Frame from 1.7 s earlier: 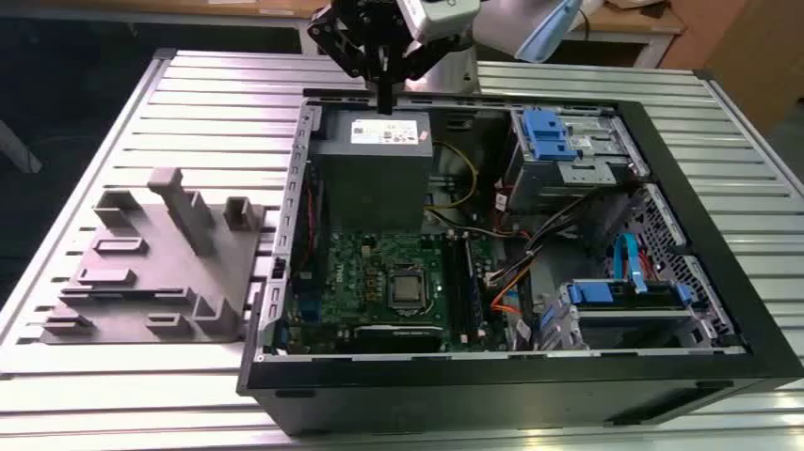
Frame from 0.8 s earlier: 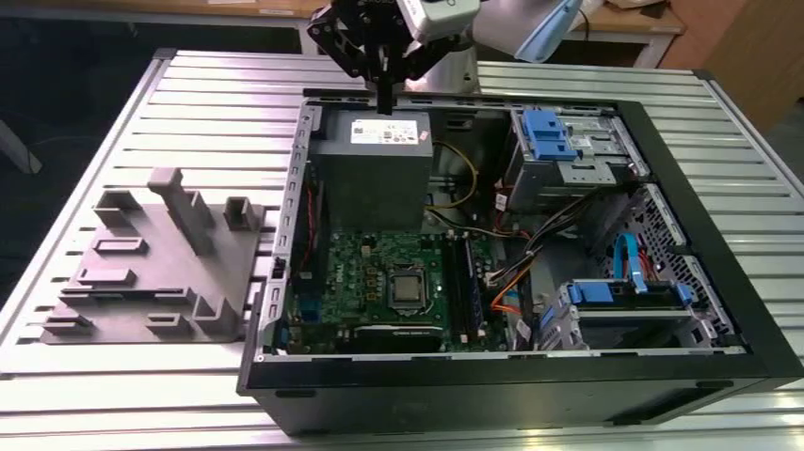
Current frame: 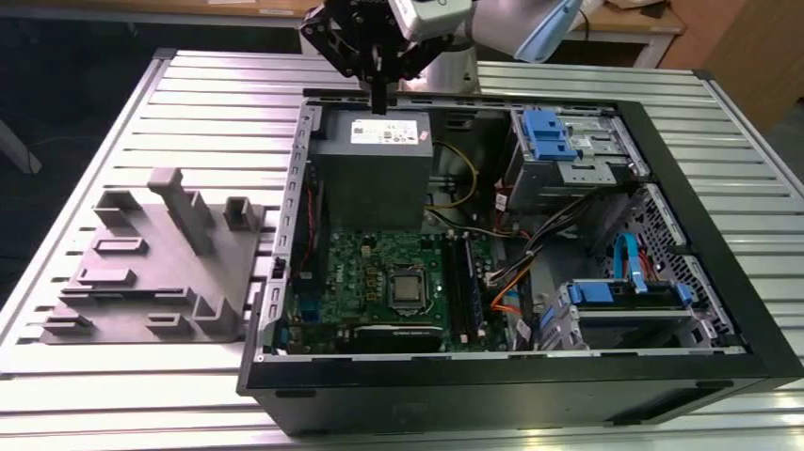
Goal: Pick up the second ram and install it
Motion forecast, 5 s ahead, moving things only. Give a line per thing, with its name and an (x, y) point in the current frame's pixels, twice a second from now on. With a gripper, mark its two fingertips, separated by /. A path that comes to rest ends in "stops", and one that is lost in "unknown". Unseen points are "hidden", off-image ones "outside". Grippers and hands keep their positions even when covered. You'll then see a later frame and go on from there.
gripper: (379, 117)/(379, 117) (368, 117)/(368, 117) (357, 117)/(357, 117) (344, 117)/(344, 117) (331, 117)/(331, 117) (320, 117)/(320, 117) (309, 117)/(309, 117) (297, 117)/(297, 117) (285, 118)/(285, 118) (271, 118)/(271, 118) (256, 118)/(256, 118)

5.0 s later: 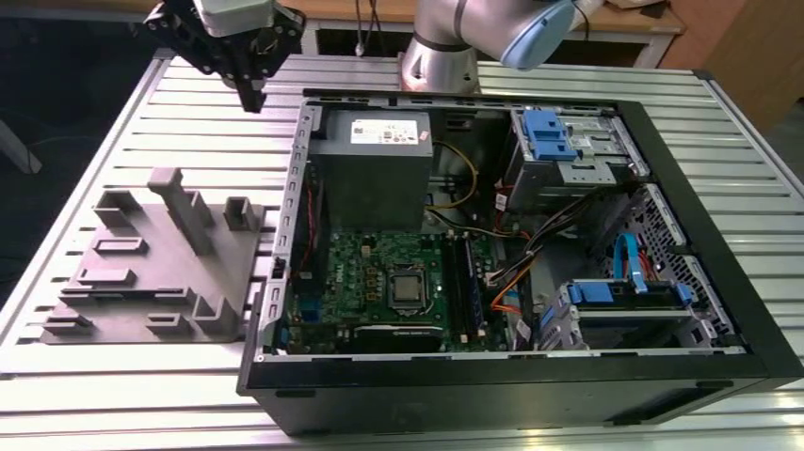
gripper: (256, 118)/(256, 118) (244, 119)/(244, 119) (235, 121)/(235, 121) (224, 124)/(224, 124) (211, 126)/(211, 126) (193, 128)/(193, 128) (175, 130)/(175, 130) (164, 132)/(164, 132) (155, 135)/(155, 135) (148, 139)/(148, 139) (142, 144)/(142, 144)

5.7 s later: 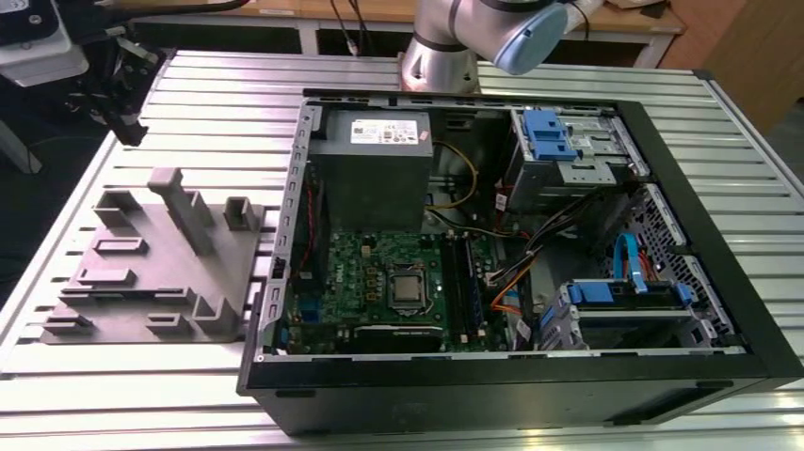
gripper: (136, 154)/(136, 154) (132, 161)/(132, 161) (127, 169)/(127, 169) (123, 176)/(123, 176) (119, 185)/(119, 185) (116, 193)/(116, 193) (111, 201)/(111, 201) (106, 209)/(106, 209) (102, 217)/(102, 217) (100, 225)/(100, 225) (99, 233)/(99, 233)

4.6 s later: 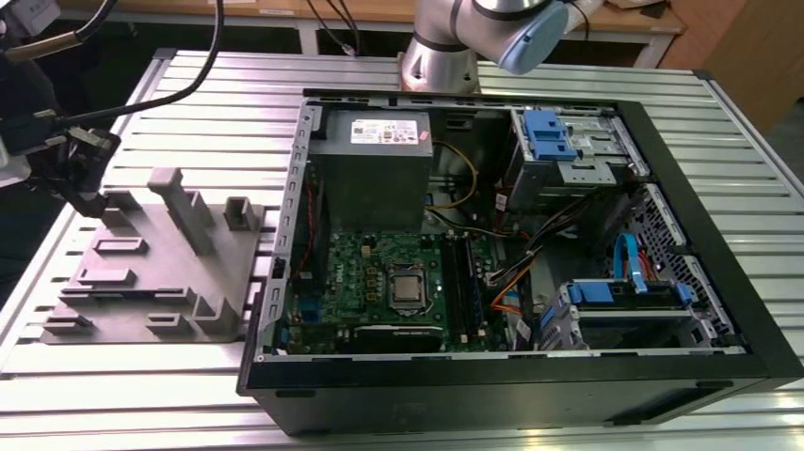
gripper: (100, 226)/(100, 226) (99, 234)/(99, 234) (99, 241)/(99, 241) (98, 247)/(98, 247) (96, 253)/(96, 253) (95, 258)/(95, 258) stops

